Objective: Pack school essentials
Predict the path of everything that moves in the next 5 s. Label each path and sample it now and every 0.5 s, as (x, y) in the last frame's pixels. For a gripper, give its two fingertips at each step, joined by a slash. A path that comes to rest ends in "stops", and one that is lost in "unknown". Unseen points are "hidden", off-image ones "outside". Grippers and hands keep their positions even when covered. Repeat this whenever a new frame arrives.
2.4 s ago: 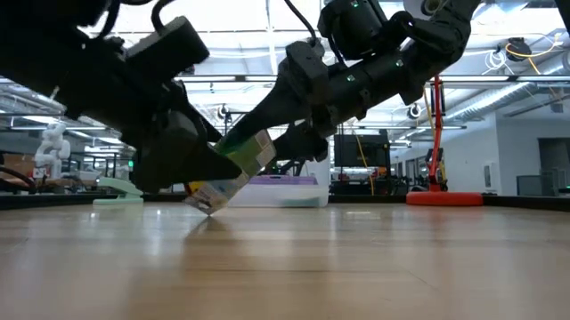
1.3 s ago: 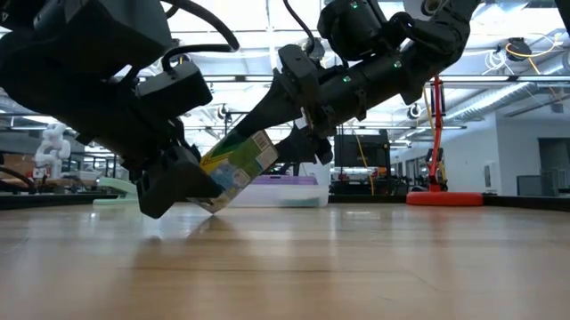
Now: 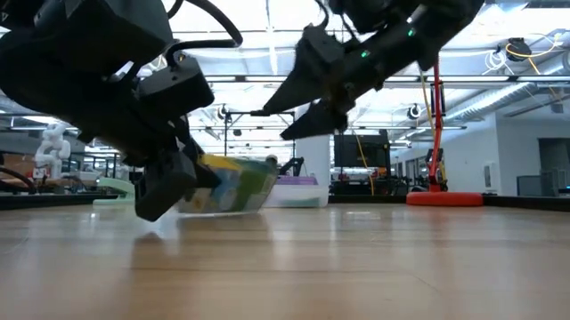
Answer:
yellow and green crayon box: (227, 185) (231, 183) (248, 170) (273, 148) (283, 128) (270, 135) (264, 140) (258, 141) (250, 154) (243, 171) (241, 177)
robot's left gripper: (216, 170)/(220, 182) (220, 168)/(223, 181) (239, 153)/(240, 168) (265, 132)/(265, 146) (279, 105)/(280, 116) (265, 128)/(267, 138) (262, 121)/(266, 129) (269, 104)/(274, 109) (251, 138)/(254, 145) (249, 157)/(251, 165) (248, 158)/(250, 167)
robot's right gripper: (277, 108)/(292, 134) (325, 96)/(334, 114) (354, 107)/(358, 126) (364, 120)/(367, 133) (357, 107)/(358, 116) (353, 100)/(356, 108) stops

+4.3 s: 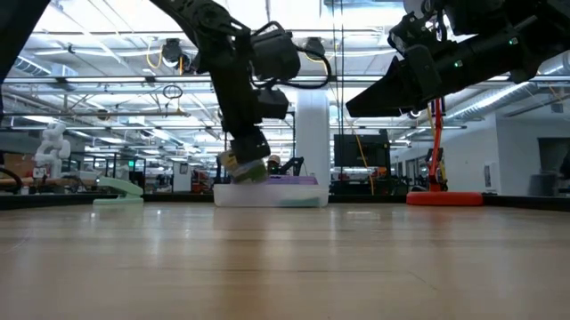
yellow and green crayon box: (244, 169) (241, 175) (241, 180) (244, 185) (244, 193) stops
robot's left gripper: (250, 150)/(252, 158) (248, 157)/(250, 166) (248, 162)/(250, 171) (256, 165)/(259, 177) (264, 170)/(270, 187) (267, 138)/(274, 142) (265, 114)/(272, 115) (269, 126)/(271, 125) (209, 32)/(209, 32) (177, 46)/(177, 46) (177, 49)/(176, 48)
robot's right gripper: (353, 102)/(356, 111) (353, 102)/(356, 110) (353, 102)/(356, 110) (353, 102)/(356, 110) (353, 102)/(356, 110) (353, 102)/(356, 110) (354, 104)/(357, 112) (355, 106)/(357, 112) (358, 69)/(358, 74) (390, 50)/(386, 54) (414, 61)/(414, 61)

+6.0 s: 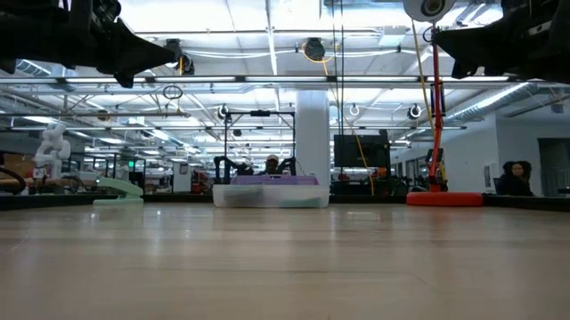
robot's left gripper: (176, 55)/(176, 55) (176, 55)/(176, 55) (176, 57)/(176, 57) (176, 58)/(176, 57) (176, 58)/(176, 57) (176, 58)/(176, 57) (168, 48)/(167, 48) (156, 37)/(156, 37) (141, 41)/(140, 41) (129, 61)/(129, 61) (133, 75)/(132, 74)
robot's right gripper: (435, 46)/(435, 46) (439, 59)/(439, 59) (444, 67)/(444, 67) (445, 75)/(445, 75) (453, 85)/(453, 85) stops

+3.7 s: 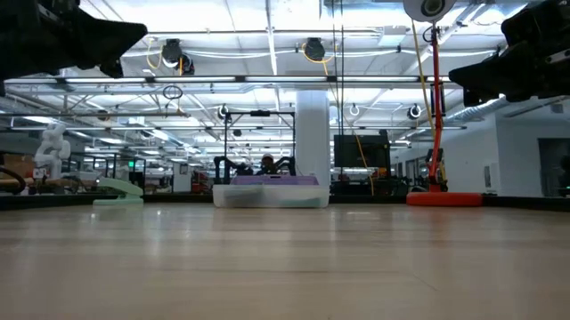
robot's left gripper: (148, 28)/(148, 27) (136, 46)/(135, 46) (127, 70)/(126, 69) (134, 75)/(133, 75) stops

